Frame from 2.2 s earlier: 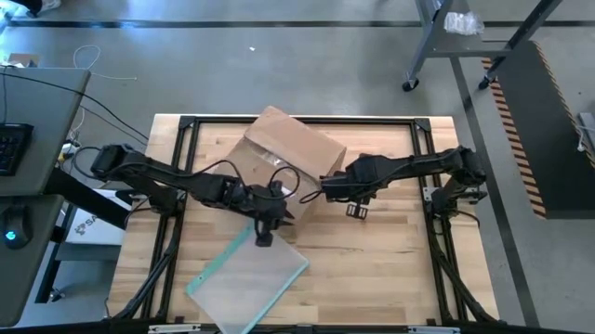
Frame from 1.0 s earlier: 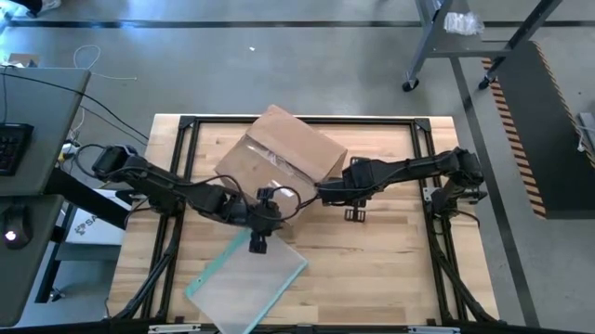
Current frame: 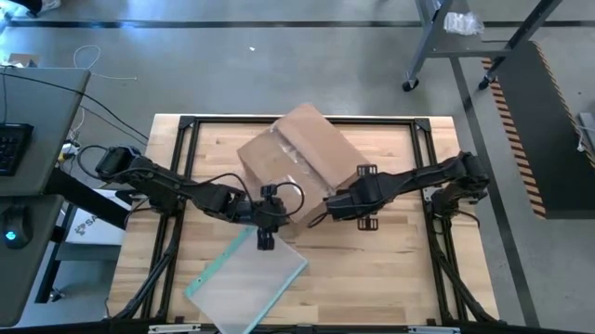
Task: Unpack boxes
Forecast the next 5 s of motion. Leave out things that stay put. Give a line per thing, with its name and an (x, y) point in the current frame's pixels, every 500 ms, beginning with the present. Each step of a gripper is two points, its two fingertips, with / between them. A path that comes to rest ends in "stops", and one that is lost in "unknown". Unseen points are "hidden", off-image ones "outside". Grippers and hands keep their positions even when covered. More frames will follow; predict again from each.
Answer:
brown cardboard box: (302, 167) (318, 165) (333, 164) stops
silver utility knife: hidden (338, 200) (331, 213) (335, 211) (340, 208) (341, 209) (337, 218) (307, 227) (312, 224) stops
robot's left gripper: (291, 213)/(291, 217) (290, 202)/(290, 206) (283, 186)/(284, 190) (281, 197)/(282, 201) (274, 192)/(275, 197) (289, 213)/(289, 217) (297, 224)/(297, 228) (304, 231)/(300, 241) (308, 217)/(303, 236) (308, 214)/(304, 232) (308, 214)/(306, 227)
robot's right gripper: (364, 204)/(364, 196) (365, 208)/(365, 200) (355, 216)/(354, 209) (372, 222)/(374, 214) (371, 219)/(375, 212) (372, 224)/(376, 218) (362, 230)/(365, 223) (307, 237)/(310, 228) (303, 230)/(307, 222) (300, 231)/(304, 223) (301, 221)/(306, 213)

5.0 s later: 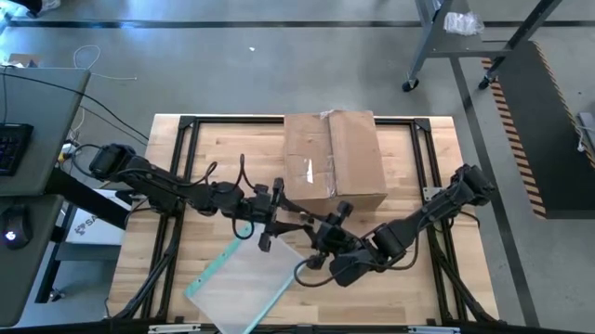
brown cardboard box: (335, 164) (335, 164) (335, 164) (335, 164) (335, 164) (335, 164) (335, 164) (335, 164) (334, 163) (340, 167) (349, 173)
silver utility knife: (309, 221) (309, 222) (306, 225) (280, 227) (275, 227) (305, 220) (342, 212) (350, 207) (344, 201) (350, 200) (359, 200)
robot's left gripper: (308, 214)/(306, 227) (308, 218)/(306, 227) (306, 222)/(304, 230) (283, 223)/(280, 232) (282, 223)/(278, 232) (285, 221)/(281, 232) (285, 195)/(286, 208) (277, 189)/(280, 198) (288, 195)/(290, 204) (290, 195)/(292, 205) (284, 189)/(287, 198)
robot's right gripper: (301, 221)/(306, 213) (299, 221)/(304, 214) (304, 232)/(315, 212) (290, 247)/(301, 224) (278, 240)/(285, 219) (286, 231)/(290, 223) (353, 228)/(357, 223) (370, 222)/(376, 217) (353, 220)/(358, 214) (350, 225)/(353, 218) (337, 233)/(339, 225)

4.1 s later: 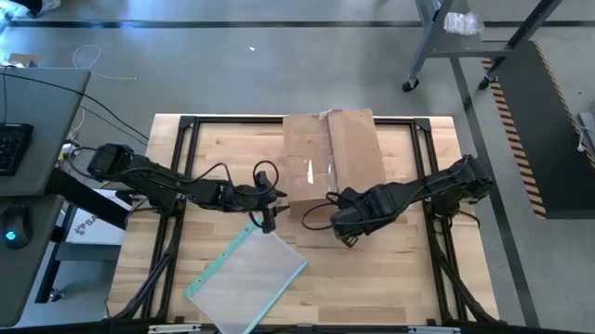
brown cardboard box: (334, 162) (342, 168) (350, 174) (353, 177) (332, 167) (306, 163) (300, 164) (300, 164) (300, 173) (299, 175) (308, 172)
silver utility knife: (342, 199) (351, 200) (361, 200) (363, 197) (337, 182) (332, 156) (314, 155) (308, 159) (320, 160) (312, 172) (322, 176)
robot's left gripper: (289, 196)/(291, 205) (291, 196)/(293, 206) (282, 183)/(285, 192) (298, 178)/(298, 180) (288, 180)/(288, 181) (291, 195)/(291, 195) (299, 162)/(299, 162) (284, 132)/(284, 132) (281, 141)/(281, 141) (276, 128)/(276, 128) (274, 140)/(274, 140)
robot's right gripper: (353, 220)/(357, 215) (339, 228)/(342, 221) (353, 224)/(357, 216) (372, 214)/(378, 209) (348, 194)/(352, 189) (333, 163)/(337, 157) (325, 161)/(329, 155) (312, 172)/(316, 167) (325, 168)/(329, 163) (314, 183)/(318, 178) (328, 183)/(332, 178)

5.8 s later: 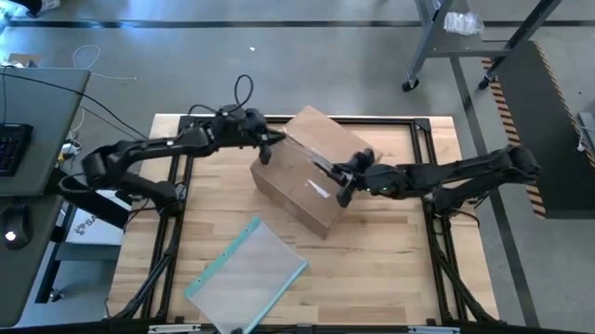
silver utility knife: (323, 163) (330, 163) (327, 166) (305, 177) (284, 189) (274, 193) (274, 192) (268, 195) (270, 196) (266, 199) (264, 199)
robot's left gripper: (285, 134)/(285, 134) (286, 148)/(286, 148) (279, 160)/(279, 160) (279, 175)/(279, 177) (292, 184)/(286, 202) (289, 189)/(282, 208) (288, 193)/(286, 201) (272, 187)/(270, 196) (276, 193)/(275, 202) (275, 198)/(273, 208) (272, 195)/(271, 204)
robot's right gripper: (328, 172)/(332, 167) (338, 176)/(342, 172) (344, 166)/(345, 164) (321, 187)/(322, 184) (292, 199)/(293, 196) (292, 197)/(293, 194) (291, 200)/(292, 196) (296, 216)/(301, 199) (272, 214)/(270, 196) (272, 206)/(272, 196) (272, 199)/(271, 186)

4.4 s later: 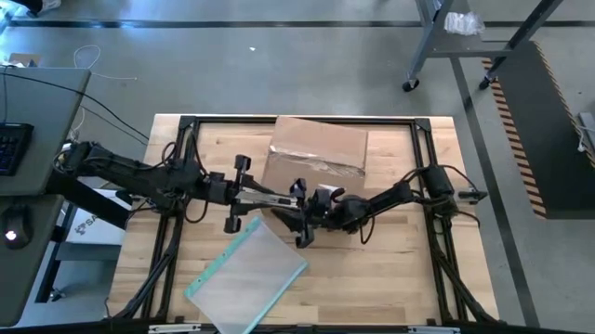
brown cardboard box: (314, 173) (314, 173) (314, 173) (314, 173) (314, 173) (314, 173) (318, 174) (326, 182) (329, 186) stops
silver utility knife: (267, 199) (264, 199) (262, 199) (261, 187) (285, 173) (311, 147) (311, 153) (308, 164) (307, 170) (303, 171) (301, 171)
robot's left gripper: (275, 198)/(273, 207) (273, 195)/(273, 204) (271, 200)/(270, 209) (268, 188)/(268, 202) (250, 179)/(251, 193) (273, 152)/(273, 159) (279, 159)/(280, 161) (287, 174)/(288, 176) (287, 171)/(286, 180) (286, 178)/(286, 187) (286, 178)/(286, 188)
robot's right gripper: (272, 207)/(271, 197) (273, 200)/(272, 188) (272, 197)/(270, 185) (274, 189)/(273, 185) (283, 177)/(285, 171) (314, 141)/(315, 136) (311, 152)/(311, 147) (308, 176)/(307, 171) (306, 171)/(306, 165) (299, 172)/(298, 167) (300, 170)/(300, 165)

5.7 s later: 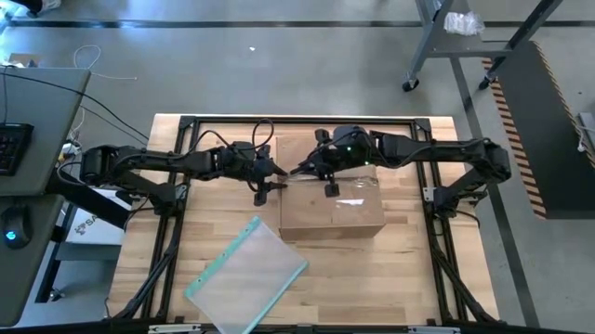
silver utility knife: (301, 171) (300, 173) (308, 173) (305, 173) (307, 174) (309, 175) (308, 174) (303, 173) (292, 167) (283, 166) (284, 168)
robot's left gripper: (286, 178)/(286, 188) (286, 179)/(286, 188) (286, 179)/(285, 189) (286, 179)/(285, 189) (286, 180)/(285, 189) (286, 179)/(285, 188) (299, 168)/(299, 179) (308, 169)/(308, 176) (292, 163)/(293, 166) (277, 166)/(276, 169) (285, 170)/(285, 173)
robot's right gripper: (300, 172)/(299, 167) (300, 173)/(299, 168) (314, 173)/(313, 169) (307, 175)/(306, 170) (313, 175)/(312, 170) (322, 176)/(321, 172) (310, 172)/(310, 167) (307, 177)/(307, 172) (320, 177)/(319, 161) (294, 174)/(295, 153) (282, 176)/(280, 157)

